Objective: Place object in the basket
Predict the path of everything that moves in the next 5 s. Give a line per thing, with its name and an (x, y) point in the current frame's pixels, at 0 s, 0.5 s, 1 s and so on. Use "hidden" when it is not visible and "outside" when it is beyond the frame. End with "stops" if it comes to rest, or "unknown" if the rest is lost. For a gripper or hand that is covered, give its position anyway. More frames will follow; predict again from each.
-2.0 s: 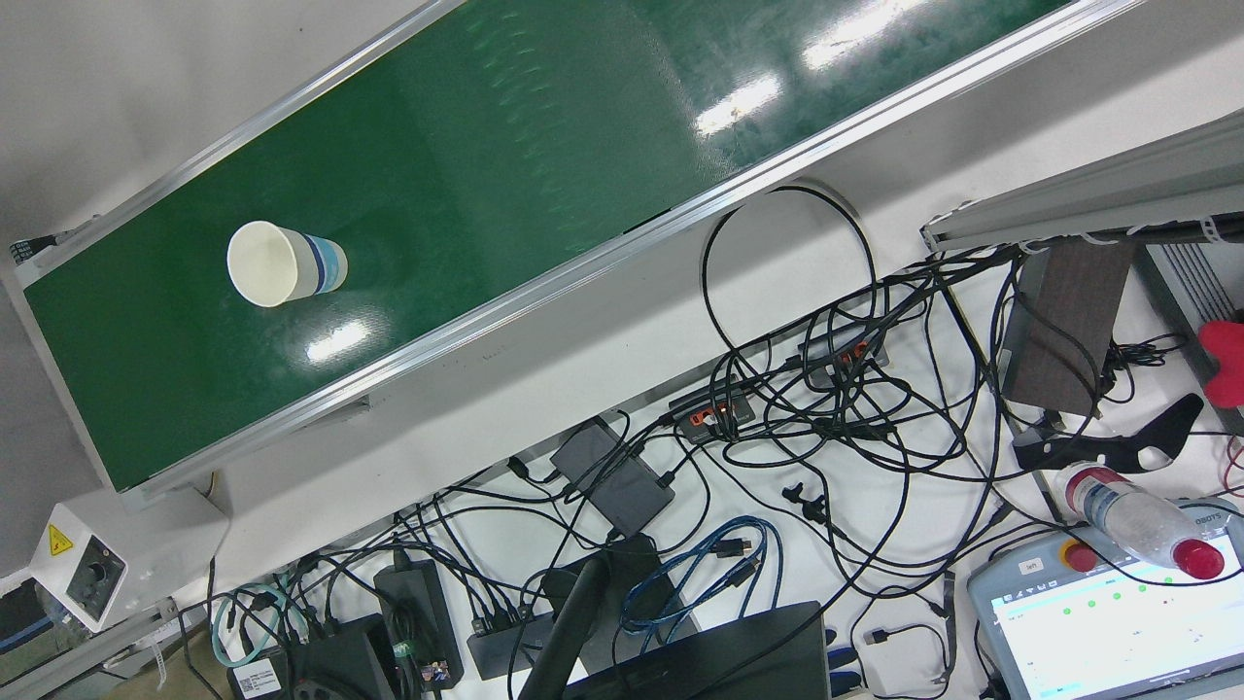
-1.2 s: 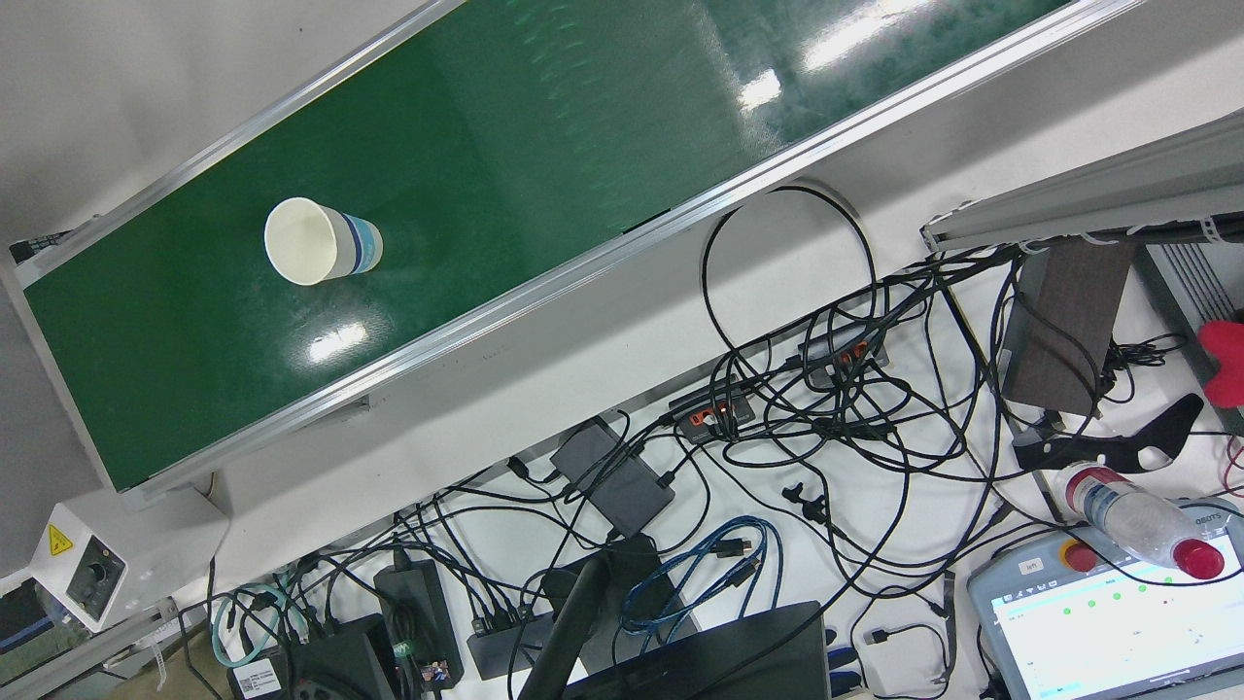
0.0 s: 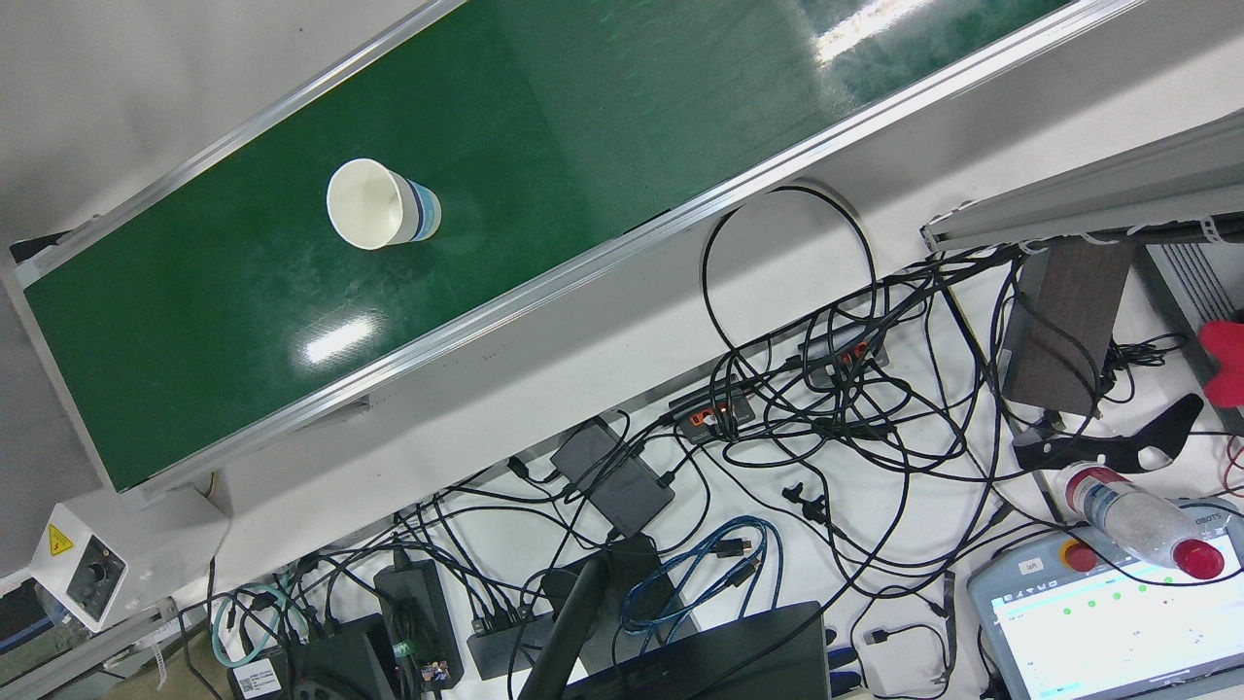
white paper cup with blue band: (381, 204) (410, 187) (437, 171) (463, 155) (492, 138) (520, 121) (550, 102) (580, 84) (610, 66) (643, 48) (677, 31)

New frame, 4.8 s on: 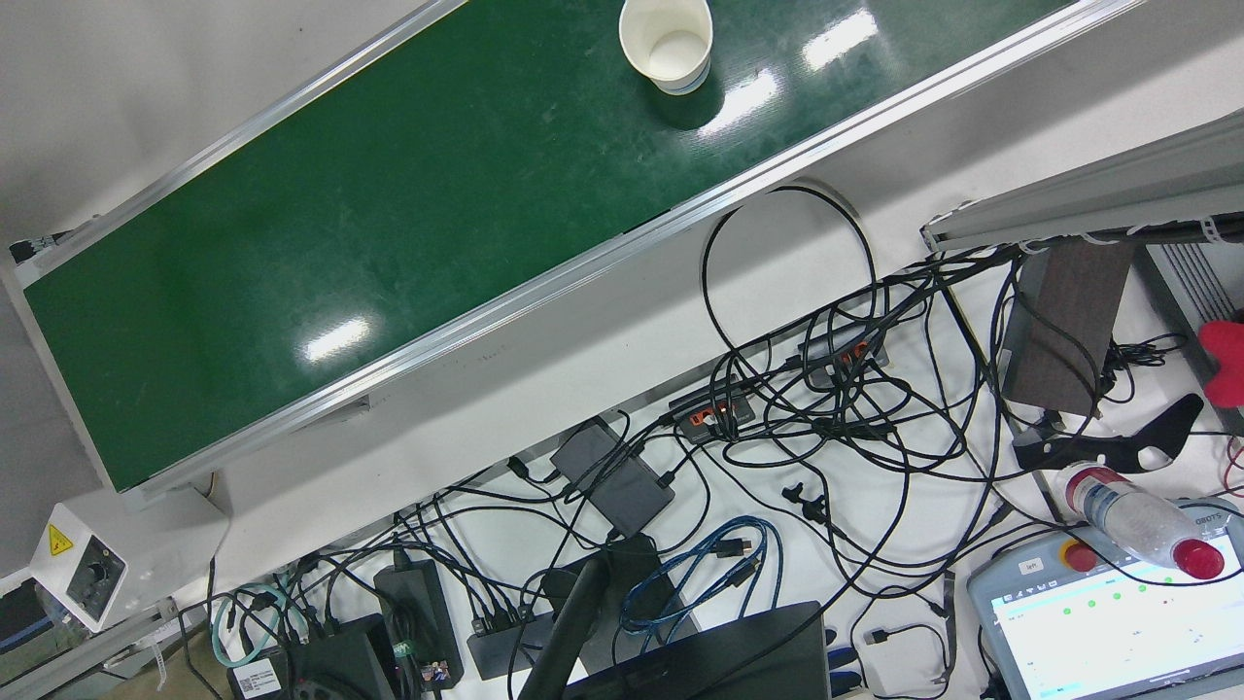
white paper cup with blue band: (667, 35) (702, 22) (737, 10) (771, 4) (803, 3) (834, 2) hidden hidden hidden hidden hidden

